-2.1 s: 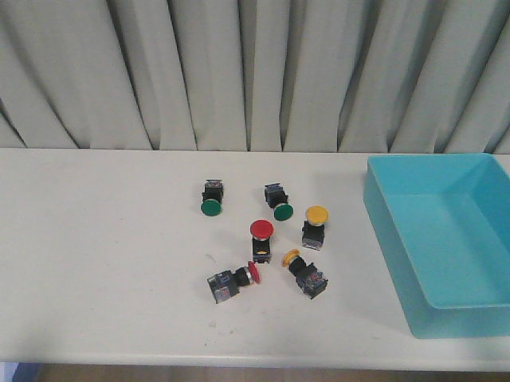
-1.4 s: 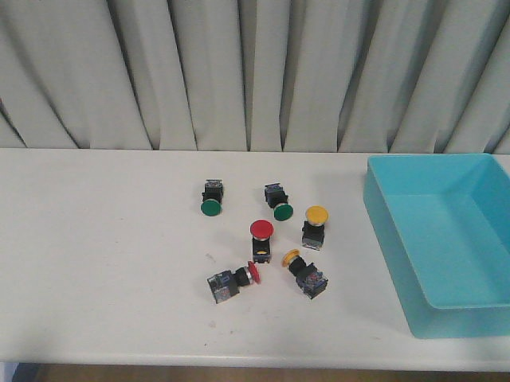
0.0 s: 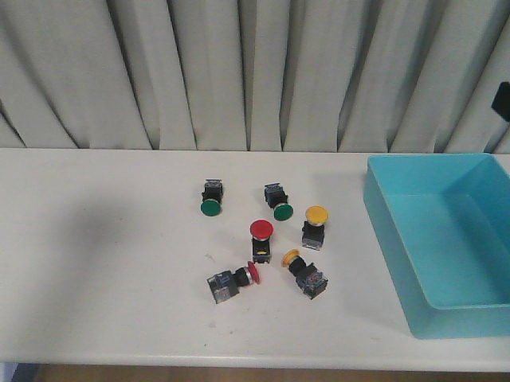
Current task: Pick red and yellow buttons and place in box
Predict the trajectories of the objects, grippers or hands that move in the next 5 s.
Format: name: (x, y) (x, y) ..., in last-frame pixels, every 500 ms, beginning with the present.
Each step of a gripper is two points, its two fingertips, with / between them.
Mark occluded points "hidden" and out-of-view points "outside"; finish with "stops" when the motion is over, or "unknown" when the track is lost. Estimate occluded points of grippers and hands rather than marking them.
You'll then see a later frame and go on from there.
red push button: (261, 241) (261, 241) (261, 241) (261, 241) (261, 241) (261, 240) (261, 198) (290, 167) (316, 176) (328, 176) (347, 172)
robot's left gripper: outside (79, 60)/(123, 66) (226, 148)/(263, 159) (240, 207)/(272, 220) (248, 223)/(280, 235) (253, 233)/(275, 242) (257, 199)/(275, 206) (280, 156)/(303, 157) (322, 166)/(346, 160) (332, 166)/(357, 164) (332, 166)/(362, 169)
robot's right gripper: outside (462, 111)/outside (437, 151)/(493, 142) (432, 153)/(486, 145) (429, 154)/(481, 146) (429, 154)/(481, 146) (393, 187)/(439, 169) (312, 216)/(346, 184) (312, 204)/(346, 174) (318, 192)/(338, 175) (315, 196)/(334, 180)

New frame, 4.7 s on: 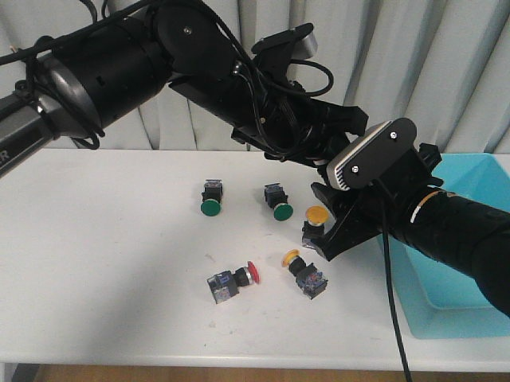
red push button: (331, 177) (359, 168) (389, 165) (426, 182) (447, 203) (409, 231) (394, 243) stops
teal plastic box: (449, 244) (449, 244) (449, 244) (449, 244) (447, 244) (442, 244) (437, 244) stops
robot's left gripper: (332, 165)/(356, 164) (326, 171)/(362, 176) (259, 132)/(293, 153) (177, 103)/(177, 103) (185, 109)/(185, 109) (201, 134)/(201, 134) (237, 111)/(244, 115) (277, 113)/(311, 126) (305, 183)/(337, 197) (316, 199)/(346, 213) (315, 211)/(337, 222)
robot's right gripper: (316, 191)/(336, 174) (315, 200)/(334, 183) (377, 172)/(400, 163) (455, 160)/(479, 159) (431, 223)/(451, 224) (400, 245)/(423, 242) (417, 171)/(452, 164) (508, 70)/outside (494, 123)/outside (487, 134)/outside (446, 143)/(495, 133)

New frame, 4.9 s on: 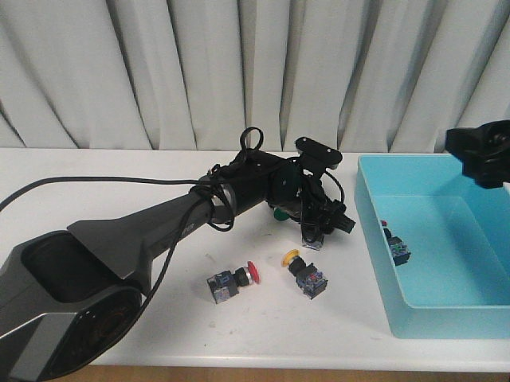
yellow push button: (315, 228) (313, 222) (313, 169) (313, 125) (335, 125) (354, 131) (359, 132) (378, 129) (430, 120) (469, 122) (457, 173)
robot's left gripper: (314, 210)/(340, 224) (316, 214)/(332, 223) (316, 149)/(337, 157) (307, 81)/(333, 87) (335, 99)/(363, 101) (357, 101)/(386, 101) (358, 100)/(387, 100) (356, 107)/(390, 111) (310, 70)/(349, 81) outside (44, 42)/(44, 42)
robot's right gripper: (455, 140)/(504, 132) (443, 145)/(492, 133) (421, 157)/(467, 135) (348, 175)/(385, 145) (334, 167)/(371, 134) (331, 153)/(367, 124) (336, 149)/(359, 130) (335, 149)/(358, 131) (371, 130)/(396, 115) (445, 142)/(470, 138) (438, 196)/(460, 195)

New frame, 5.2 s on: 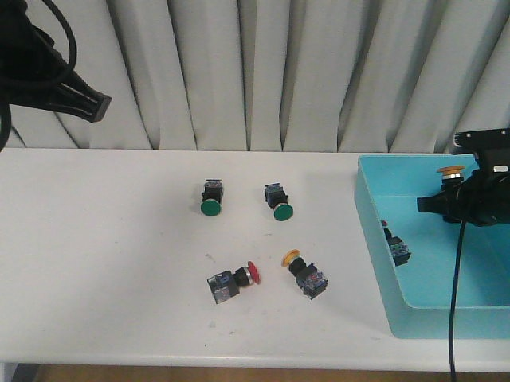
yellow push button: (453, 193) (447, 217) (441, 240) (439, 250) stops
robot's left gripper: (48, 64)/(48, 64) (50, 65)/(50, 65) (50, 66)/(50, 66) (52, 63)/(52, 63) (69, 44)/(69, 44) (85, 31)/(85, 31) (78, 42)/(78, 42) (78, 57)/(78, 57) (30, 190)/(30, 190) outside outside
robot's right gripper: (436, 204)/(457, 203) (438, 236)/(459, 236) (432, 240)/(463, 239) (466, 153)/(501, 152) outside outside stops

